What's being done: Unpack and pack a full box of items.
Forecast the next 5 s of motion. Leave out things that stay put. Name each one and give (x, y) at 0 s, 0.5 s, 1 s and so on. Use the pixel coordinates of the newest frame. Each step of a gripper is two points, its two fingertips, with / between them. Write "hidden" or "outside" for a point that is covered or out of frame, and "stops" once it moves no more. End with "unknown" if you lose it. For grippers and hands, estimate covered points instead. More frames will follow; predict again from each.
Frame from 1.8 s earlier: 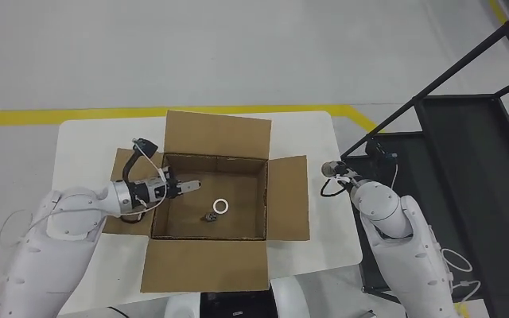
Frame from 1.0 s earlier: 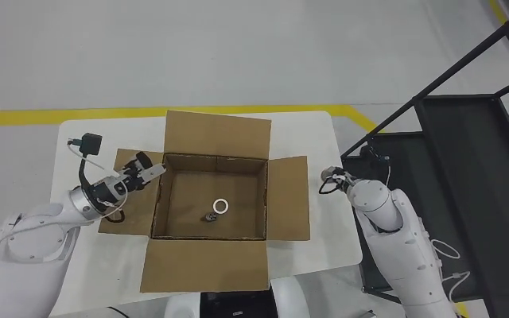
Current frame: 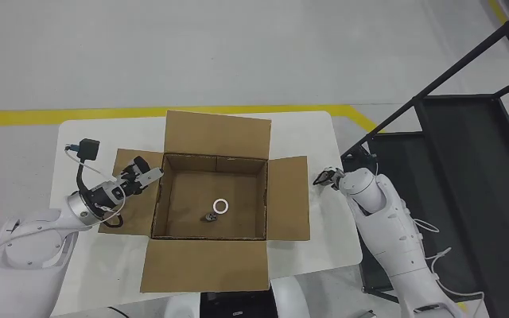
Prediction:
robot's left gripper: (151, 163)/(161, 173) (151, 163)/(161, 173) (151, 163)/(161, 173) (151, 163)/(161, 173) (151, 163)/(161, 173) (153, 159)/(164, 166) (134, 159)/(143, 162) stops
robot's right gripper: (325, 170)/(334, 180) (320, 155)/(345, 181) (310, 126)/(343, 147) (231, 146)/(270, 143) (197, 187)/(237, 172) (197, 187)/(237, 171) (197, 188)/(237, 172) (198, 211)/(239, 191) stops

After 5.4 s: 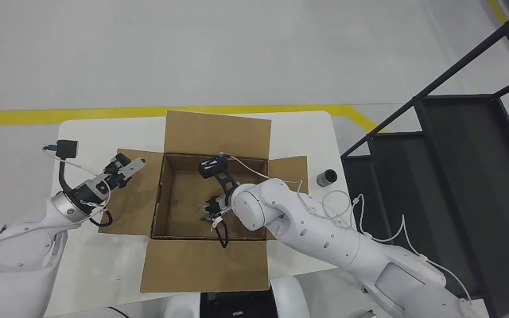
white ring: hidden hidden hidden hidden (219, 206) (217, 204) (221, 195) (224, 188) (224, 188) (224, 188) (291, 187)
robot's right gripper: (196, 210)/(238, 190) (197, 210)/(238, 190) (207, 210)/(244, 192) (218, 208)/(237, 199) (218, 206)/(229, 201) (221, 202)/(222, 202) (219, 189)/(220, 188) (228, 186)/(228, 186) (228, 186)/(228, 186) (227, 186)/(228, 186) (299, 174)/(300, 174)

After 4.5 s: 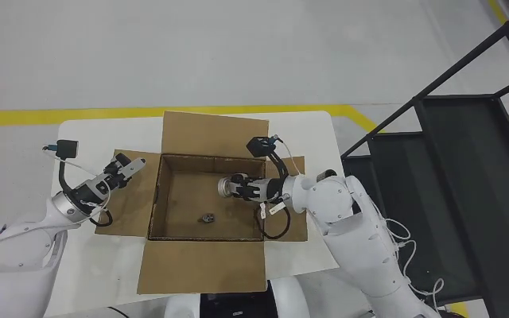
white ring: (224, 188) (291, 187) (333, 195) (332, 207) (327, 206) stops
robot's right gripper: (227, 186)/(228, 186) (299, 174)/(300, 174) (332, 202)/(332, 202) (334, 210)/(335, 211) (329, 208)/(330, 208) (319, 196)/(343, 210) (332, 166)/(361, 189) (271, 163)/(290, 163) (197, 214)/(234, 194) stops

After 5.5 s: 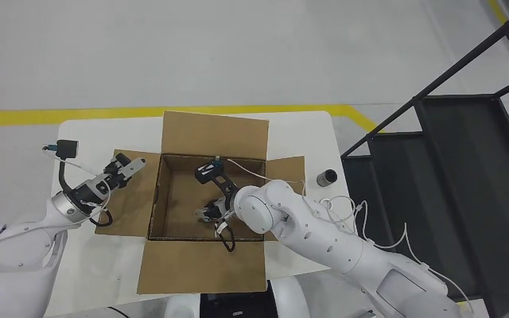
robot's right gripper: (194, 216)/(233, 191) (186, 227)/(222, 195) (174, 231)/(206, 195) (174, 231)/(206, 195) (176, 232)/(208, 197) (188, 233)/(218, 200) (200, 225)/(213, 211) (203, 212)/(203, 212) (199, 227)/(215, 201) (195, 231)/(216, 194) (204, 214)/(206, 210)

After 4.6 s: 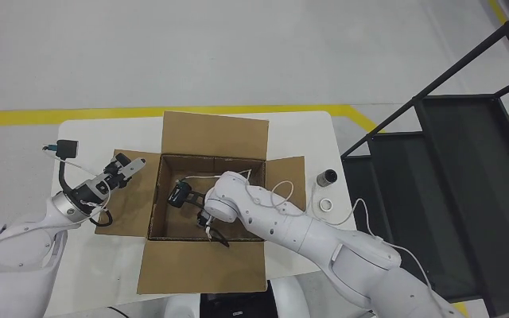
small metal fitting: hidden hidden hidden hidden hidden (215, 192) (224, 190) (224, 190) (265, 173) (331, 194) (337, 211)
robot's right gripper: (196, 229)/(214, 196) (204, 214)/(206, 211) (203, 217)/(207, 210) (204, 213)/(205, 212) (204, 200)/(204, 199) (224, 192)/(225, 190) (225, 192)/(226, 191) (225, 192)/(226, 191) (248, 174)/(249, 173) (337, 195)/(337, 194) (344, 225)/(345, 225)

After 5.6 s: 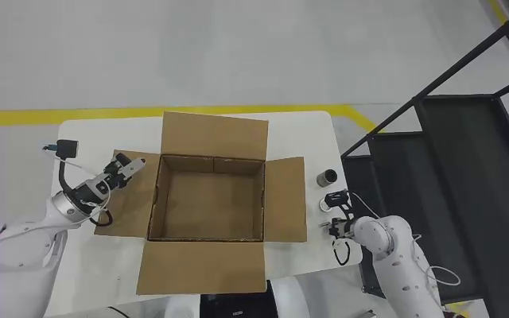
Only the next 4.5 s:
small metal fitting: (327, 227) (326, 229) (326, 229) (327, 230) (327, 230) (326, 229) (319, 224) (298, 205) (276, 185) (237, 184)
robot's right gripper: (328, 228)/(329, 227) (316, 230)/(339, 223) (323, 208)/(351, 200) (327, 209)/(337, 201) (317, 240)/(346, 229) (309, 241)/(337, 228) (323, 234)/(325, 233) (341, 208)/(342, 208) (328, 170)/(330, 169) (234, 192)/(236, 190)

